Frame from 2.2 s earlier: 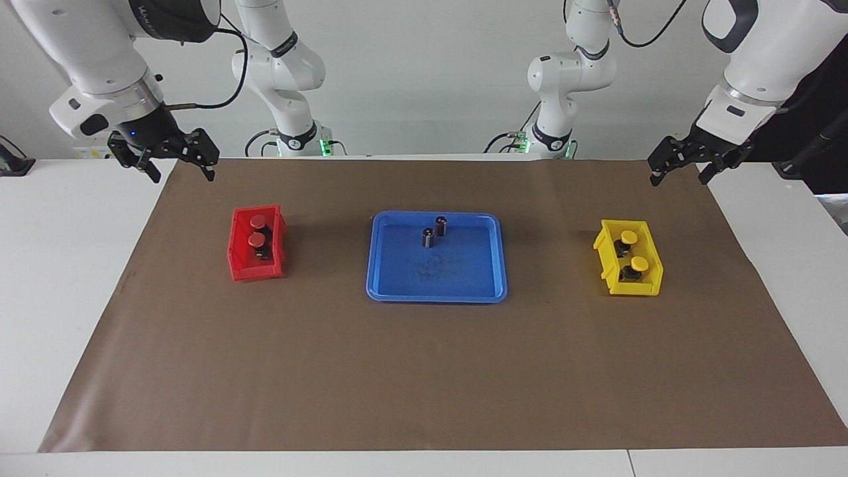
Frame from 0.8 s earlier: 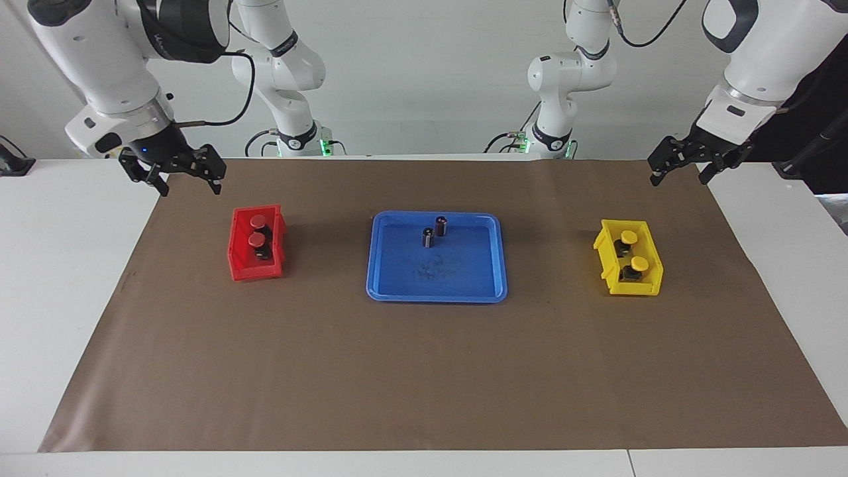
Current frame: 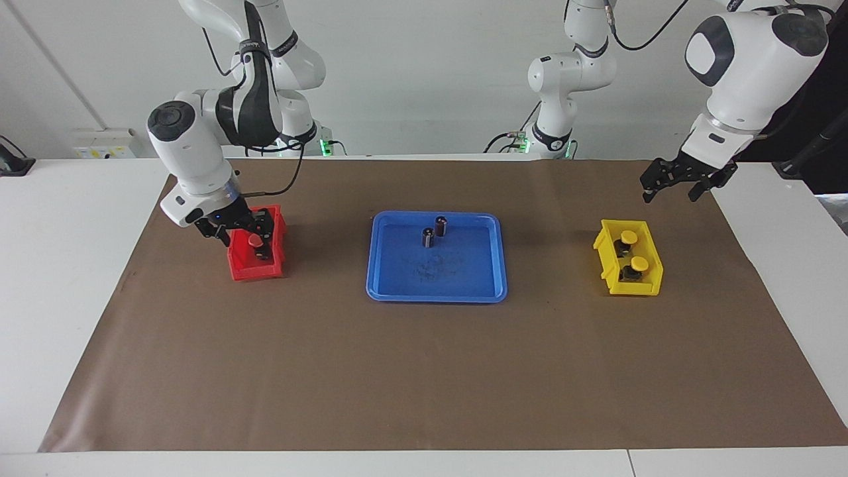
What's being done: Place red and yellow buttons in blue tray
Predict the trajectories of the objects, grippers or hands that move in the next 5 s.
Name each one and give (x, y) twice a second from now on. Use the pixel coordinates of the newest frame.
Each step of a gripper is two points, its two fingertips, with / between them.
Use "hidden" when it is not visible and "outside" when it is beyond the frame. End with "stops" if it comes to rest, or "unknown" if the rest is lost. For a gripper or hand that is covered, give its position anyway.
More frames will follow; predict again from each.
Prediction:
red push button: (261, 246) (261, 246) (261, 246) (261, 246) (258, 244) (253, 239) (286, 240) (368, 248) (414, 257) (423, 264) (425, 265)
yellow push button: (625, 244) (625, 244) (625, 244) (625, 244) (625, 244) (625, 244) (625, 244) (627, 245) (624, 234) (603, 224) (542, 232)
robot's left gripper: (650, 199)/(692, 198) (648, 218)/(688, 216) (633, 235)/(665, 234) (628, 243)/(656, 241) (619, 241)/(645, 239) (618, 241)/(644, 239) (617, 241)/(640, 239) (623, 243)/(637, 241) (641, 224)/(657, 223) (586, 219)/(603, 217) (535, 231)/(551, 227)
robot's right gripper: (229, 243)/(264, 242) (241, 249)/(269, 247) (242, 247)/(268, 245) (242, 246)/(266, 244) (246, 246)/(264, 244) (244, 241)/(261, 240) (255, 235)/(275, 233) (376, 244)/(394, 242) (410, 259)/(426, 257) (416, 264)/(432, 262) (396, 265)/(432, 262)

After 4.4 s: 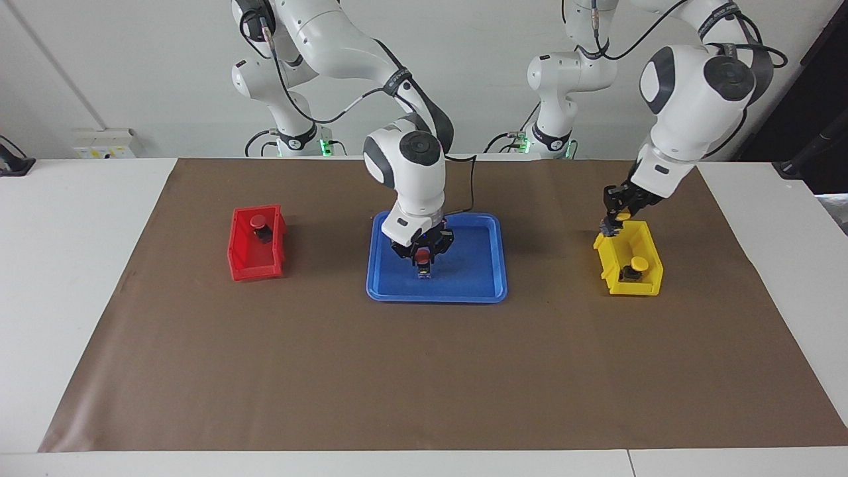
red push button: (261, 228) (261, 228) (261, 228) (261, 228) (261, 228) (261, 228) (261, 228) (261, 228) (260, 228) (310, 233) (367, 243)
yellow push button: (615, 223) (554, 231) (498, 241) (460, 261) (456, 269) stops
robot's left gripper: (604, 218)/(621, 215) (545, 229)/(561, 225) (486, 238)/(503, 234) (451, 258)/(467, 255) (447, 269)/(462, 266) (447, 271)/(465, 268) (451, 260)/(487, 253) (584, 229)/(627, 223) (667, 221)/(709, 218) (664, 200)/(707, 198) (648, 198)/(691, 196)
robot's right gripper: (415, 264)/(431, 262) (408, 266)/(437, 263) (311, 256)/(352, 257) (250, 239)/(287, 238) (238, 230)/(268, 230) (244, 228)/(271, 226) (243, 228)/(269, 224) (245, 227)/(269, 223) (251, 227)/(266, 225) (256, 222)/(274, 220) (369, 242)/(386, 242)

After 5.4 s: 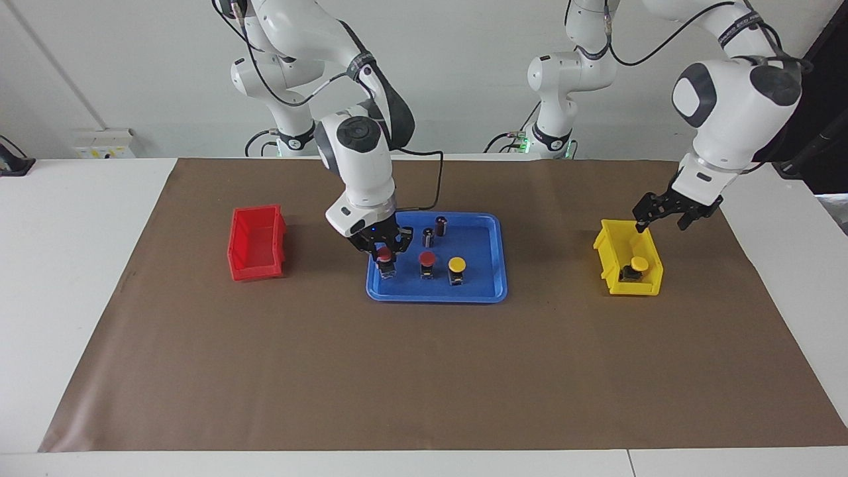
yellow push button: (635, 269) (635, 269) (635, 269) (635, 269) (635, 269) (641, 257) (599, 240) (520, 258) (489, 263) stops
robot's left gripper: (641, 232)/(680, 229) (632, 264)/(661, 262) (630, 266)/(653, 263) (628, 268)/(651, 266) (631, 268)/(650, 266) (636, 260)/(652, 258) (607, 228)/(624, 224) (514, 257)/(529, 252) (483, 263)/(498, 258) stops
robot's right gripper: (376, 259)/(393, 260) (386, 265)/(402, 265) (383, 265)/(410, 266) (315, 255)/(357, 261) (192, 180)/(241, 186) (145, 178)/(195, 181) (154, 174)/(204, 175) stops

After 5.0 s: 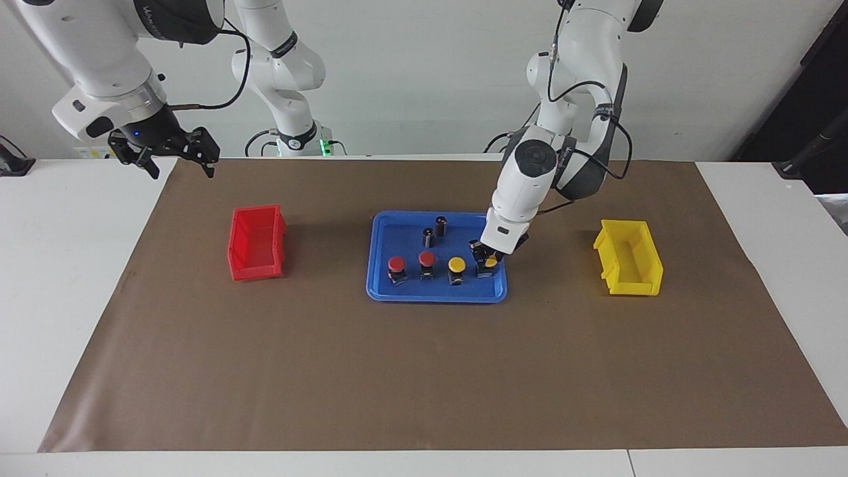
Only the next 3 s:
robot's left gripper: (481, 265)/(496, 261) (477, 266)/(499, 259) (486, 261)/(520, 252) (572, 246)/(611, 238) (640, 199)/(683, 193) (652, 174)/(696, 174) (650, 173)/(695, 174)

